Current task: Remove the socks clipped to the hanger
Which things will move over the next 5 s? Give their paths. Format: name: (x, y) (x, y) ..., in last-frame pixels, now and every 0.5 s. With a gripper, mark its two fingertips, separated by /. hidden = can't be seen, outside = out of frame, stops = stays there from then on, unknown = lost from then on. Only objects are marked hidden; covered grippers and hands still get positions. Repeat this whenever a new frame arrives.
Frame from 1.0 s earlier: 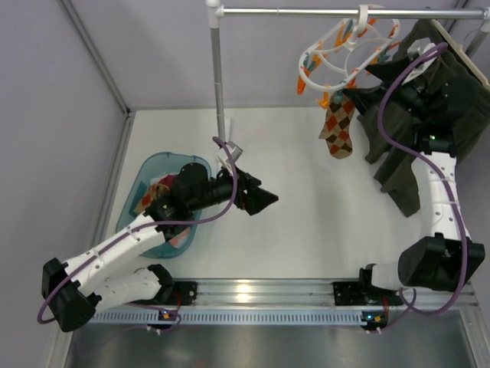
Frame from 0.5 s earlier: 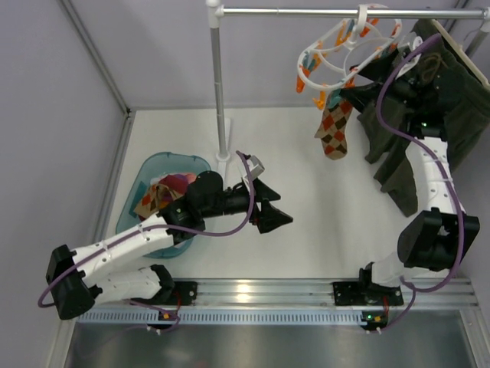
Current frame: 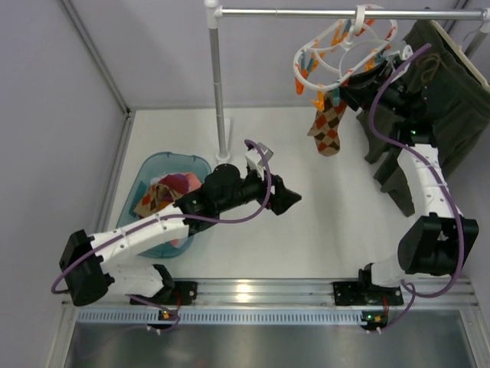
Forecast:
brown argyle sock: (328, 126) (332, 131) (324, 130) (323, 131) (323, 136) (308, 144) (245, 168) (185, 197) (175, 208) (173, 205) (170, 195)
teal plastic basket: (162, 205) (162, 205) (162, 205) (162, 205) (162, 205) (162, 205) (163, 205) (165, 205) (171, 202) stops
brown argyle sock: (153, 200) (153, 200) (153, 200) (153, 200) (153, 200) (153, 200) (153, 202) (152, 206) stops
maroon and purple sock: (172, 187) (172, 187) (172, 187) (172, 187) (172, 187) (172, 187) (173, 187) (174, 188) (181, 187) stops
robot's left gripper: (282, 180)/(301, 196) (302, 143)/(328, 154) (315, 127)/(336, 137) (329, 143)/(329, 143) (331, 149)/(331, 150) (310, 159)/(310, 159) (222, 157)/(223, 157) (154, 179)/(154, 179) (181, 199)/(181, 199) (150, 186)/(171, 170) (139, 198)/(169, 196)
robot's right gripper: (330, 88)/(334, 83) (325, 86)/(331, 80) (323, 92)/(329, 87) (319, 93)/(329, 86) (318, 85)/(328, 78) (323, 77)/(326, 75) (312, 108)/(333, 94) (311, 172)/(327, 160) (311, 184)/(325, 172) (324, 176)/(347, 168) (366, 184)/(400, 181)

